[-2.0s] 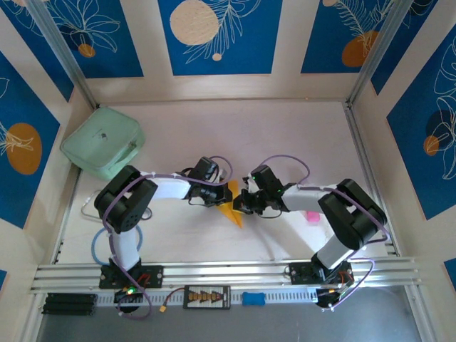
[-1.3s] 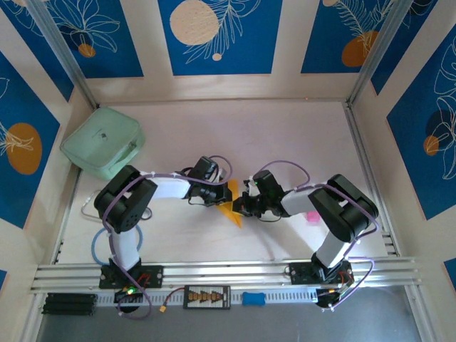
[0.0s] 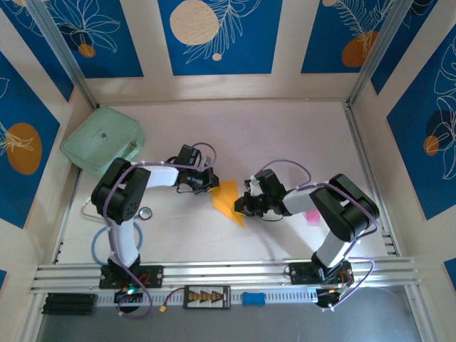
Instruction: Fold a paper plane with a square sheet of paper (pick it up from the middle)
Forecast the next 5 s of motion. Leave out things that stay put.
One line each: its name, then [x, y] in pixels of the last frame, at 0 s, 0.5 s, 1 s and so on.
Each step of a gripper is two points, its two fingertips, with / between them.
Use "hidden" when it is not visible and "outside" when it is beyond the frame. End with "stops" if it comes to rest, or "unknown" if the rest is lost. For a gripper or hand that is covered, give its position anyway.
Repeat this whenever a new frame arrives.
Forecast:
robot's left gripper: [219, 186]/[219, 186] [217, 183]/[218, 183] [214, 181]/[215, 180] [207, 170]/[207, 170] [226, 187]/[227, 187] stops
robot's right gripper: [235, 210]/[235, 210] [235, 210]/[236, 210] [235, 210]/[236, 210] [236, 211]/[236, 211] [236, 212]/[237, 212] [234, 207]/[234, 207] [229, 209]/[229, 209] [235, 217]/[236, 217] [243, 226]/[243, 226] [250, 234]/[250, 234] [249, 223]/[254, 227]

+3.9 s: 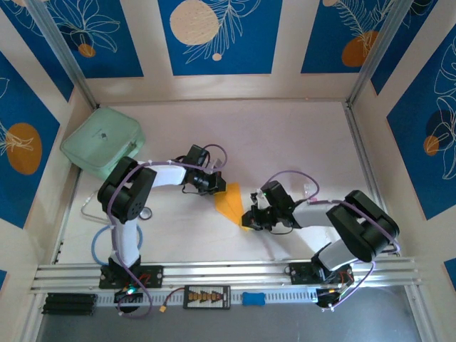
robot's right gripper: [241, 224]/[242, 225] [248, 233]/[249, 233] [250, 224]/[254, 227] [246, 225]/[250, 229] stops

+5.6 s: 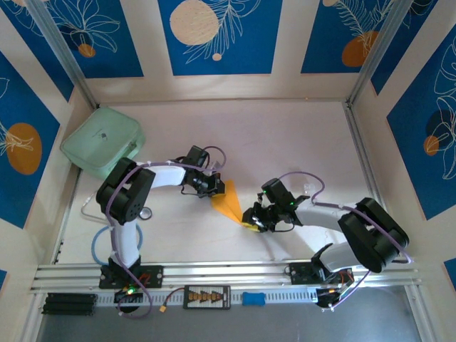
orange folded paper: [227, 200] [227, 200] [227, 200] [227, 200] [227, 200] [226, 200] [225, 200] [225, 200] [228, 197] [247, 178] [254, 175]
robot's left gripper: [224, 194]/[225, 194] [224, 194]/[225, 194] [224, 194]/[224, 193] [224, 193]/[224, 193] [224, 193]/[224, 193] [223, 193]/[224, 193] [223, 193]/[224, 193] [223, 193]/[225, 192] [219, 183]/[226, 180] [210, 177]/[218, 175] [196, 175]/[206, 173]
robot's right gripper: [243, 222]/[248, 225] [243, 223]/[247, 226] [243, 223]/[247, 225] [240, 214]/[245, 216] [241, 217]/[245, 219] [238, 217]/[242, 218] [238, 217]/[240, 218] [239, 217]/[240, 218] [243, 214]/[243, 214] [254, 199]/[255, 199] [271, 194]/[272, 194]

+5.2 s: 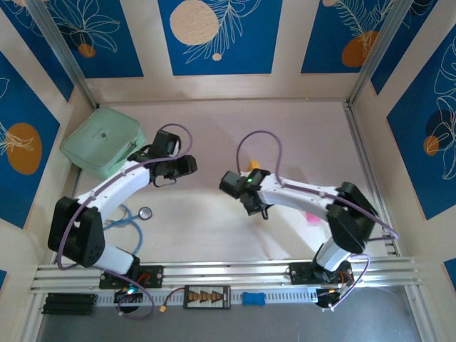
orange folded paper: [254, 179] [233, 188] [234, 188] [234, 190] [233, 196] [235, 201] [235, 202] [236, 203] stops
robot's left gripper: [183, 171]/[194, 167] [176, 170]/[185, 166] [189, 170]/[195, 167] [200, 176]/[203, 174] [206, 180]/[209, 178] [223, 184]/[226, 183] [227, 197]/[229, 196] [229, 200]/[229, 200] [231, 200]/[232, 200] [232, 189]/[232, 189] [229, 199]/[229, 199]
robot's right gripper: [265, 200]/[266, 200] [230, 212]/[237, 207] [244, 200]/[244, 200] [239, 205]/[240, 205] [230, 212]/[230, 213] [243, 198]/[244, 199] [247, 196]/[249, 198] [252, 197]/[257, 201] [252, 204]/[256, 207] [254, 201]/[259, 205] [254, 197]/[260, 201]

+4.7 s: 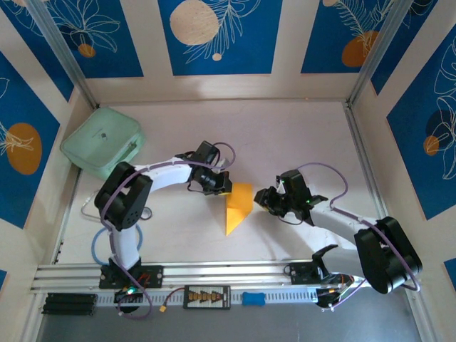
robot's right gripper: [256, 199]/[261, 203] [252, 198]/[259, 203] [250, 192]/[256, 197] [247, 190]/[254, 194] [245, 191]/[251, 196] [245, 191]/[251, 195] [244, 192]/[248, 195] [246, 194]/[248, 196] stops

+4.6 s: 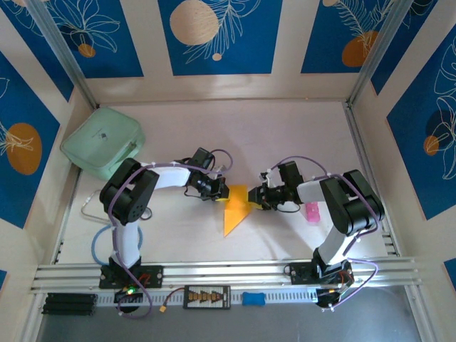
robot's left gripper: [228, 199]/[229, 199] [228, 199]/[229, 199] [229, 199]/[230, 198] [227, 192]/[234, 192] [230, 212]/[240, 219] [230, 215]/[239, 224] [231, 215]/[237, 221] [230, 214]/[235, 219] stops
robot's right gripper: [245, 201]/[249, 203] [244, 196]/[248, 198] [245, 196]/[246, 197] [248, 194]/[248, 194] [254, 195]/[254, 195] stops

